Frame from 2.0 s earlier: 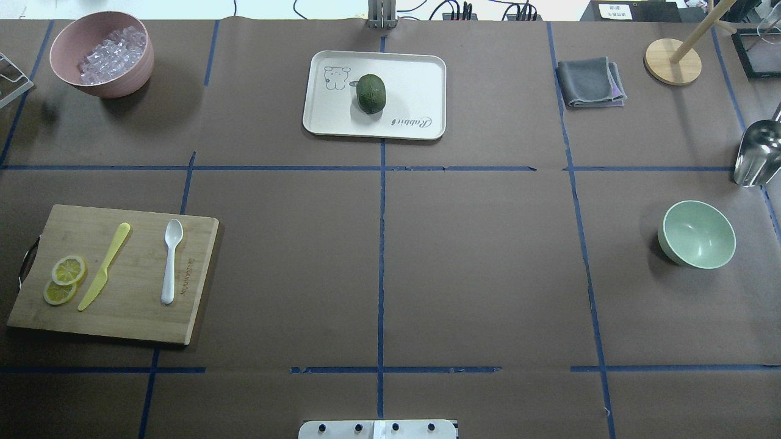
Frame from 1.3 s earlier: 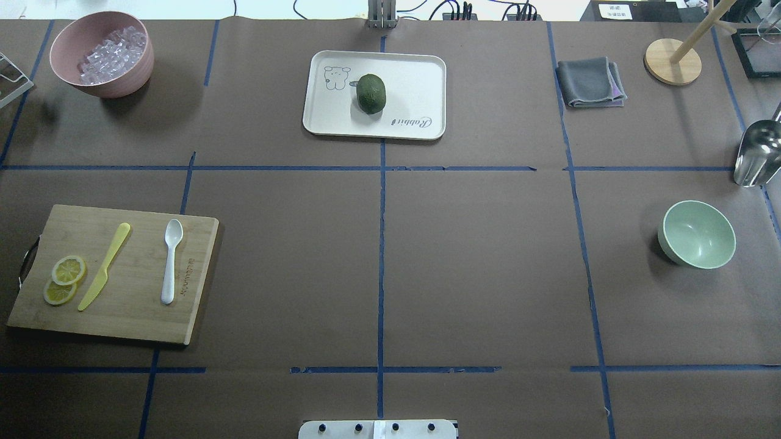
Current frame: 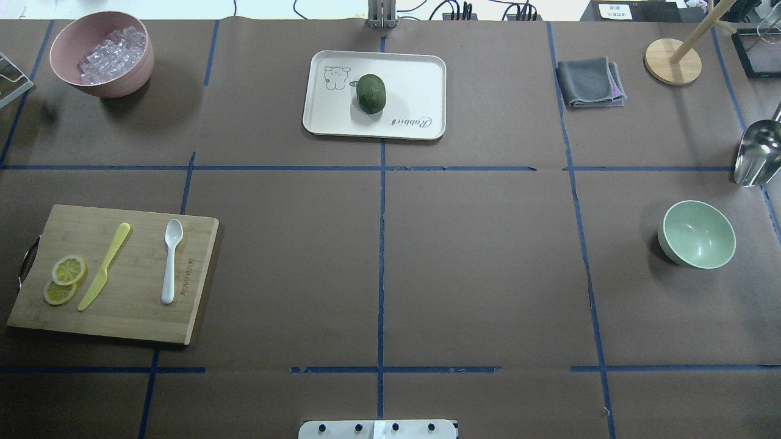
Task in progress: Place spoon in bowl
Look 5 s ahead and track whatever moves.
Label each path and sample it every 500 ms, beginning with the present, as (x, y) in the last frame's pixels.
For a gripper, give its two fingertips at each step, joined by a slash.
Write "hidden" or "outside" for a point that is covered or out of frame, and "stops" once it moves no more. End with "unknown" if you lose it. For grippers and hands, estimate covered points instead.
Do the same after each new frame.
green bowl: (697, 234) (697, 234) (697, 234) (695, 236) (690, 235) (650, 206) (539, 214) (426, 224) (376, 230) (376, 235) (377, 237)
robot's right gripper: outside (768, 192)/outside (718, 226)/(761, 228) (707, 242)/(747, 244) (714, 240)/(720, 240) (676, 213)/(678, 213) (541, 196)/(543, 196) (433, 234)/(436, 235) (407, 238)/(409, 239) (404, 241)/(413, 242) (393, 224)/(432, 233)

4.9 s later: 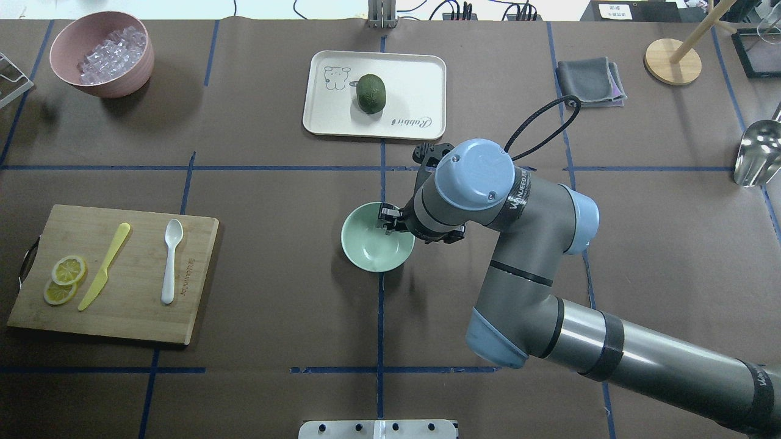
white plastic spoon: (171, 259) (171, 259) (171, 259) (171, 259) (171, 259) (171, 259) (167, 259) (166, 259) (164, 265) (230, 248) (294, 235)
robot's left gripper: outside outside (24, 190)/(80, 191) (118, 232)/(169, 231) (145, 252)/(192, 250) (154, 264)/(197, 262) (156, 268)/(184, 266) (162, 268)/(176, 267) (161, 275)/(171, 274) (220, 260)/(230, 259) (318, 242)/(328, 240)
robot's right gripper: (392, 230)/(426, 238) (430, 200)/(477, 212) (523, 175)/(573, 173) (632, 157)/(681, 147) (705, 156)/(752, 145) (712, 157)/(760, 146) (712, 156)/(759, 145) (713, 157)/(760, 146) (713, 158)/(761, 147) (716, 160)/(764, 149) (725, 160)/(773, 150)

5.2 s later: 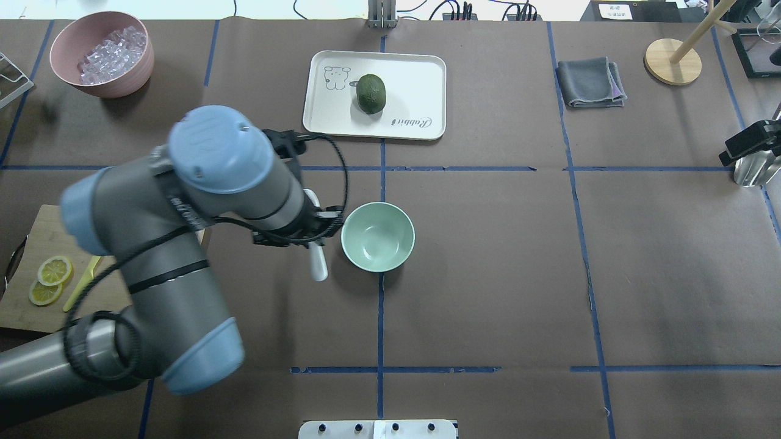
white plastic spoon: (314, 232) (354, 246) (381, 254) stops
robot's left gripper: (342, 245)/(351, 243) (367, 251)/(376, 249) (359, 256)/(389, 249) (287, 233)/(339, 226) (130, 179)/(184, 188) outside/(3, 168) outside outside outside stops
robot's right gripper: (727, 159)/(774, 150) (729, 158)/(777, 148) (732, 156)/(780, 147) (754, 160)/outside outside outside outside stops

